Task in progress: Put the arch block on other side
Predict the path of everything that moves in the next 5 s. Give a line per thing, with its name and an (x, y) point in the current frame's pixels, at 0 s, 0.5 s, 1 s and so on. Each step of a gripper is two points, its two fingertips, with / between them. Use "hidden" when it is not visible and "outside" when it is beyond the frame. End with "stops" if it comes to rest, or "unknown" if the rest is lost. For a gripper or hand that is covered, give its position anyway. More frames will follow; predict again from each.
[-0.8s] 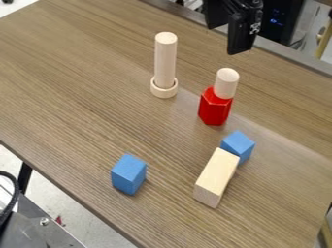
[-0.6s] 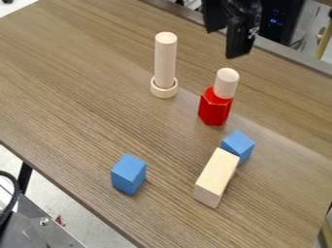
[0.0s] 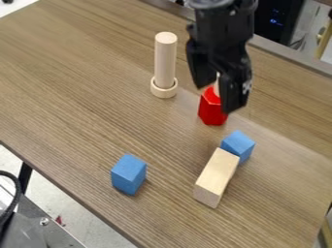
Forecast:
wooden arch block: (216, 178) (216, 177) (217, 177) (217, 177) (217, 177) (217, 177) (217, 177) (218, 173) (220, 157) (218, 134) (201, 84)
black robot gripper: (204, 86)/(232, 111) (211, 129)/(244, 157) (218, 145)/(254, 175) (224, 155)/(262, 187) (228, 132)/(266, 167) (218, 148)/(257, 182) (203, 158)/(241, 191) (201, 162)/(237, 193) (204, 147)/(236, 174) (204, 125)/(232, 148) (187, 78)/(217, 95)

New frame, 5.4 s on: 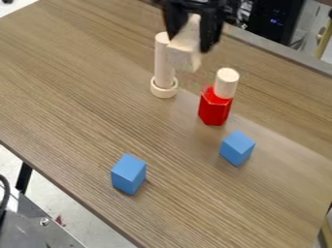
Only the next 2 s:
wooden arch block: (188, 43) (146, 59) (118, 77) (110, 85) (102, 93)
black robot gripper: (174, 41)/(205, 52) (129, 62)/(165, 65) (101, 82)/(135, 82) (91, 90)/(127, 91) (81, 98)/(118, 100)

